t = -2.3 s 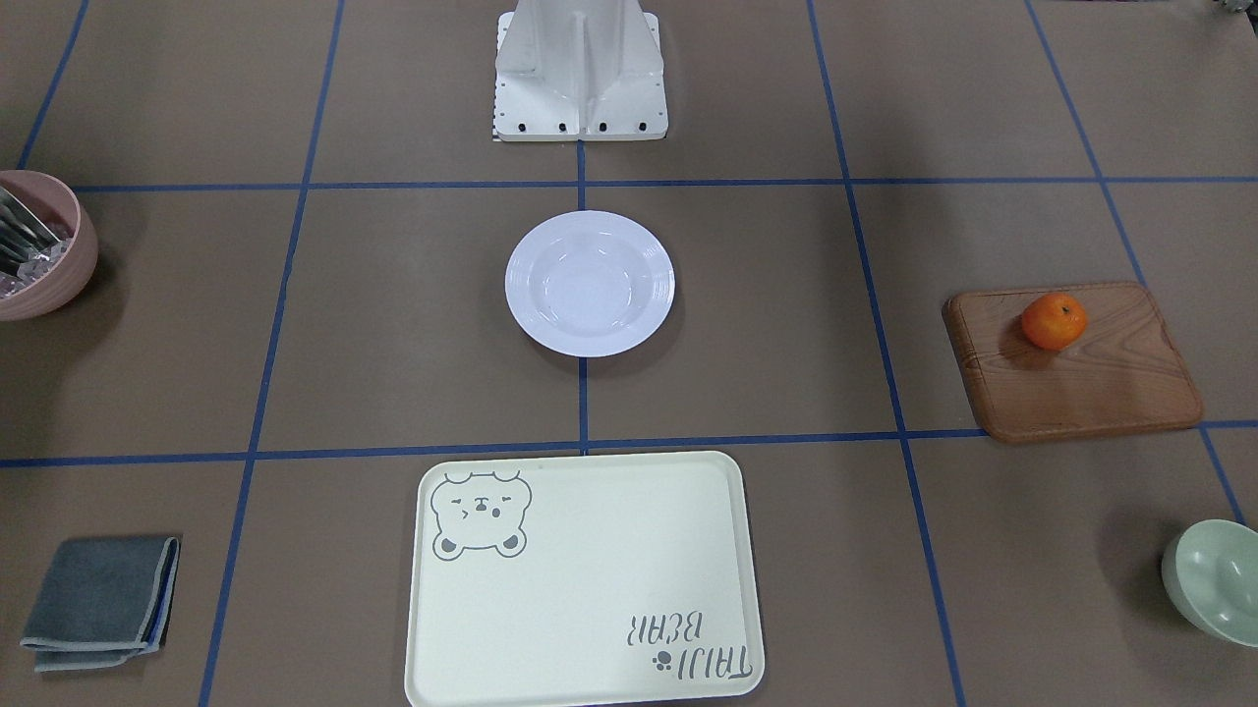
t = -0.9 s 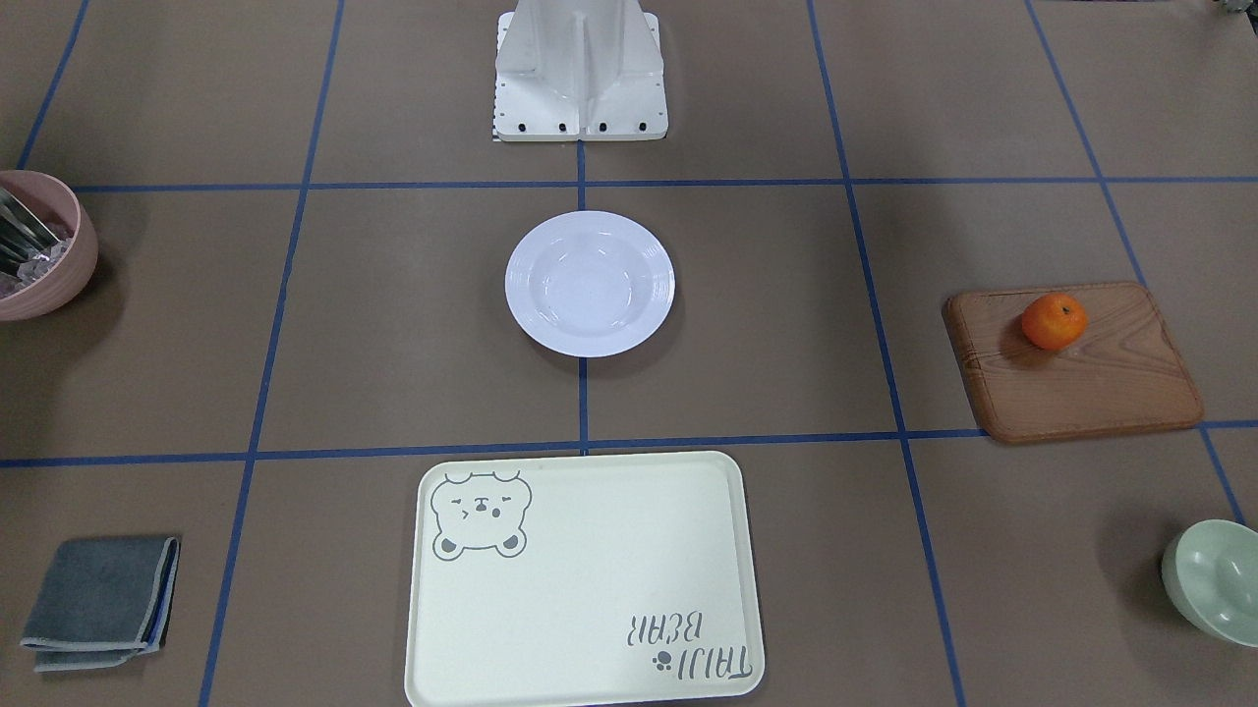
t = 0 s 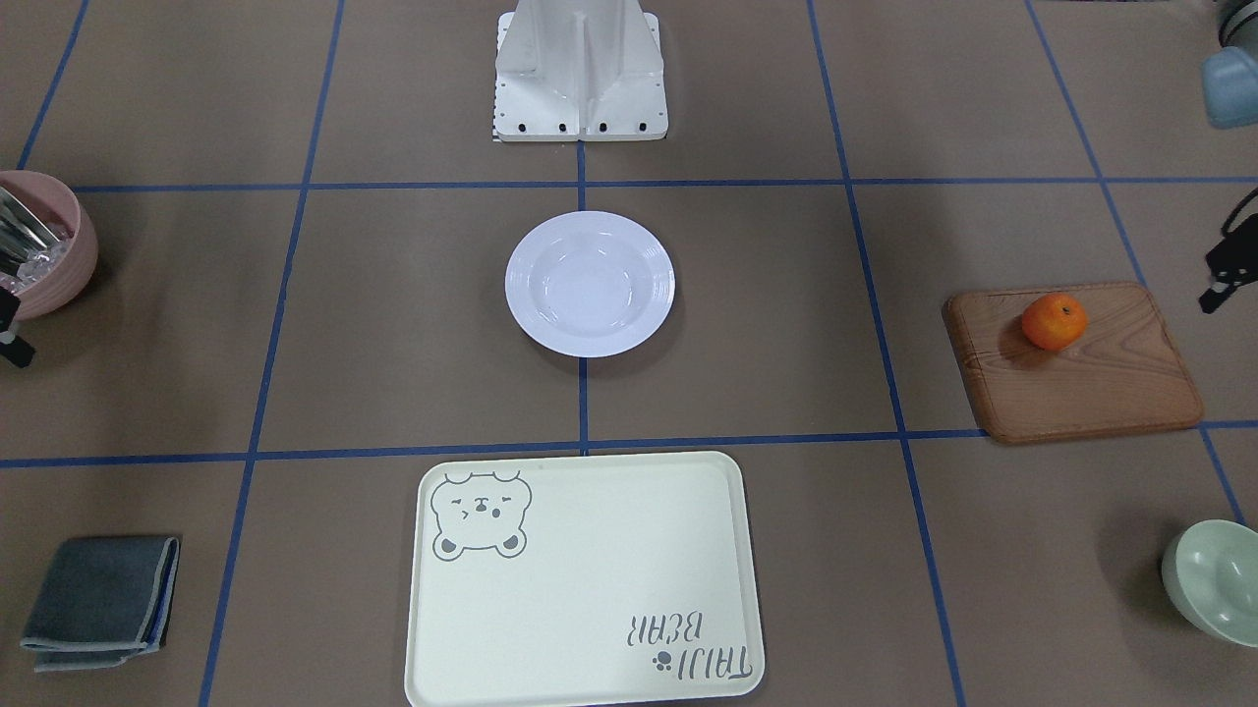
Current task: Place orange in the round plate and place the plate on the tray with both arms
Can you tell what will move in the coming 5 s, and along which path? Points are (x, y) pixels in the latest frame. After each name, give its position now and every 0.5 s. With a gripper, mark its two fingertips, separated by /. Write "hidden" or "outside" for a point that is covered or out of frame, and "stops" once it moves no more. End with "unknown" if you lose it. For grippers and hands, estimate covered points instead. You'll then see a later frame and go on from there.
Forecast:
orange: (1054, 320) (1054, 320) (1053, 322) (1052, 323) (1043, 324) (989, 326) (876, 332) (768, 336) (706, 319) (644, 302) (596, 289)
robot's left gripper: outside/(1208, 309) (1145, 334)/(1076, 319) (1107, 330)/(1040, 315) (1080, 322)/(1016, 308) (1067, 332)/(1019, 320) (1036, 337)/(987, 323) (944, 358)/(894, 346) (778, 337)/(724, 332) (654, 289)/(601, 289) (612, 288)/(561, 291) (625, 286)/(561, 291)
robot's right gripper: (32, 361)/outside (176, 347)/(99, 363) (207, 346)/(130, 360) (211, 347)/(135, 361) (211, 348)/(134, 361) (213, 348)/(136, 362) (221, 347)/(144, 361) (230, 348)/(153, 362) (239, 349)/(162, 363) stops

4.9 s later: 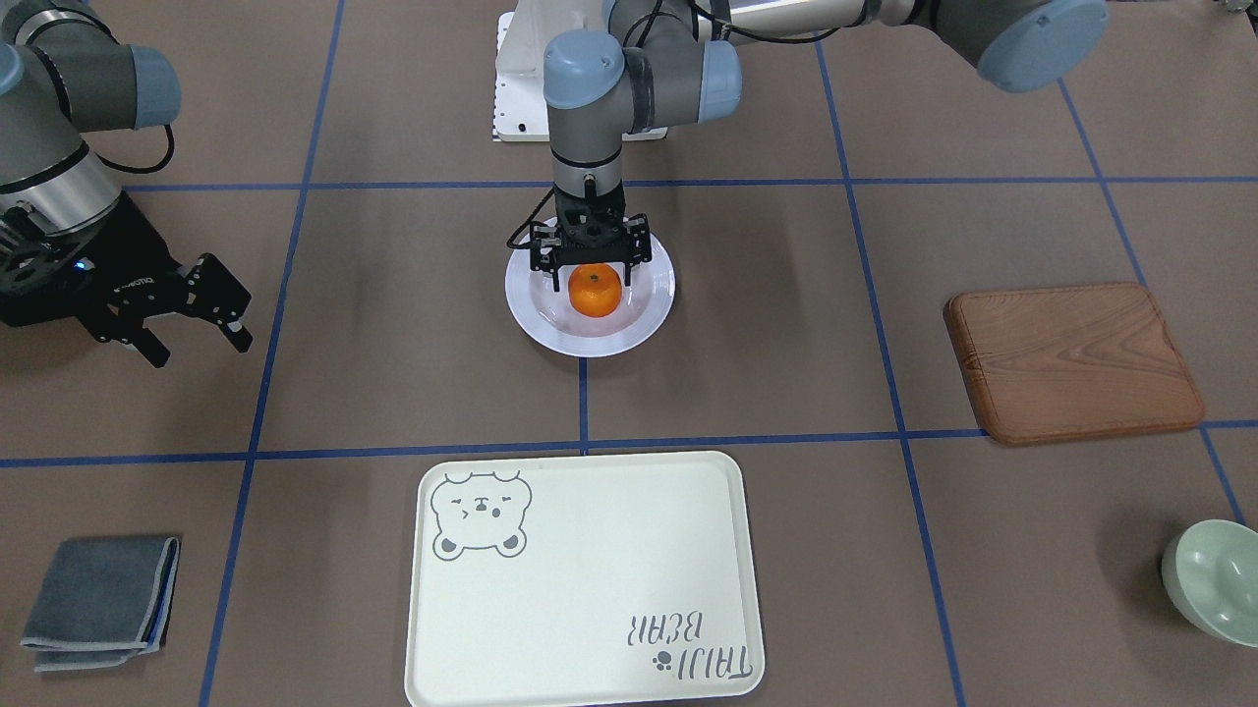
orange: (596, 289) (596, 289) (596, 289) (596, 289) (596, 289) (596, 289) (596, 289) (596, 289) (600, 292) (605, 296) (615, 306)
robot's left gripper: (623, 286)/(559, 291) (638, 277)/(570, 279) (789, 307)/(711, 302) (1058, 362)/(965, 345) outside/(1199, 328) outside outside outside stops
robot's right gripper: (245, 347)/(168, 362) (259, 348)/(187, 358) (349, 322)/(289, 329) (433, 279)/(390, 279) (475, 240)/(437, 244) (509, 210)/(475, 214) (542, 230)/(513, 230) (549, 238)/(532, 237) (549, 245)/(533, 244) (560, 255)/(542, 254) (558, 264)/(549, 263)

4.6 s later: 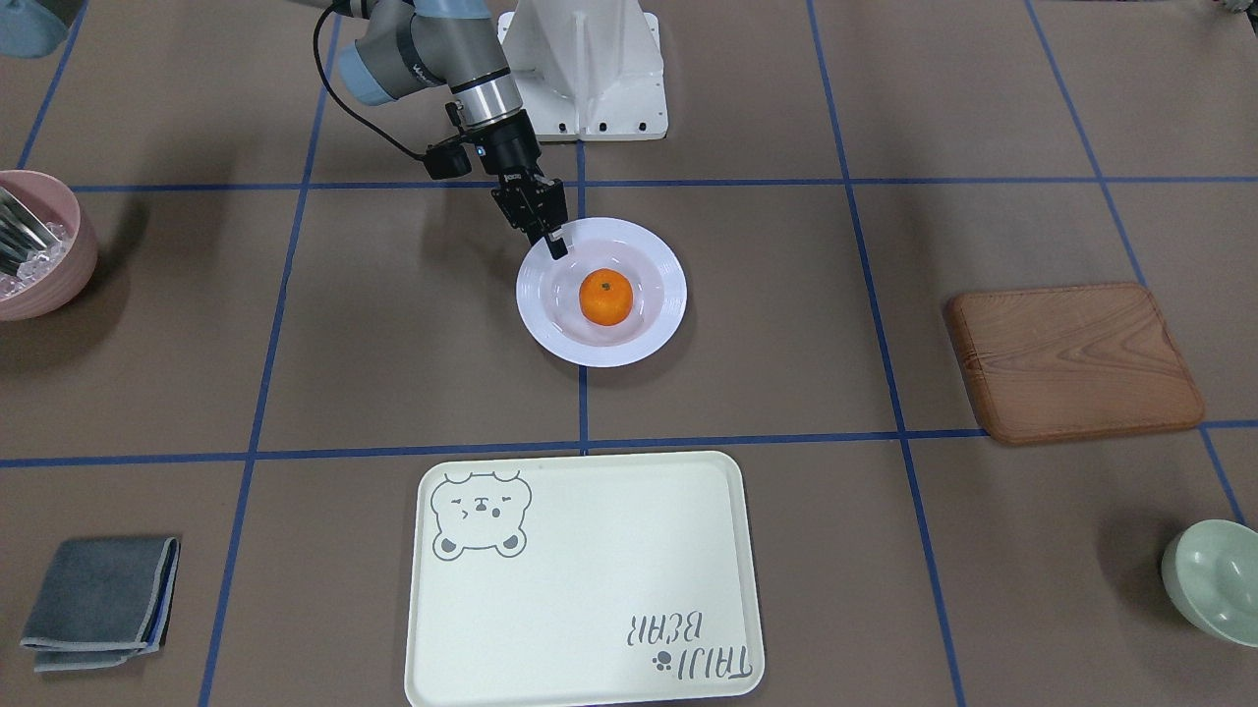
orange: (605, 297) (618, 308) (630, 320) (639, 343) (625, 446) (610, 549) (601, 598) stops
white round plate: (601, 291) (608, 296) (615, 302) (620, 319) (609, 419) (599, 519) (592, 569) (590, 575) stops
robot's right gripper: (562, 257)/(545, 256) (557, 265)/(551, 264) (558, 263)/(556, 263) (560, 262)/(559, 262) (541, 305)/(541, 306) (539, 443)/(538, 442) (544, 516)/(543, 514) (557, 514)/(547, 502) (551, 489)/(500, 461) (421, 480)/(344, 459) (161, 456)/(53, 459)

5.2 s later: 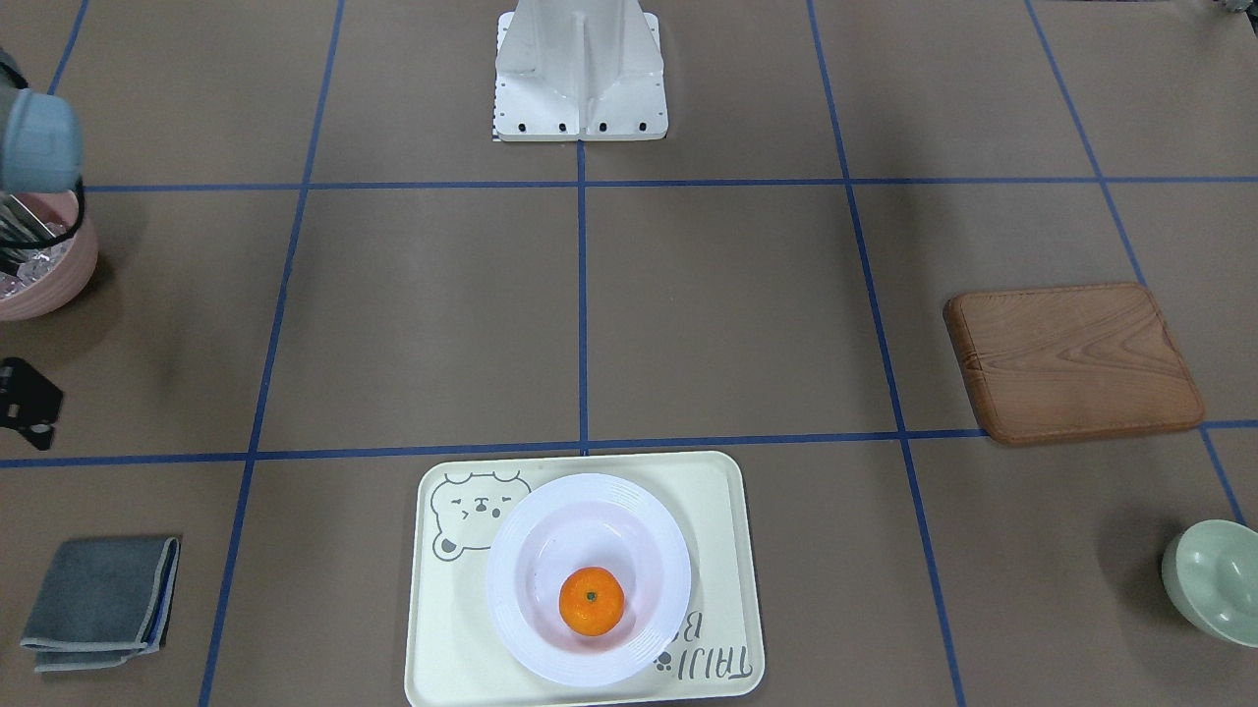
robot's right gripper: (51, 440)/outside outside outside outside outside outside outside outside stops

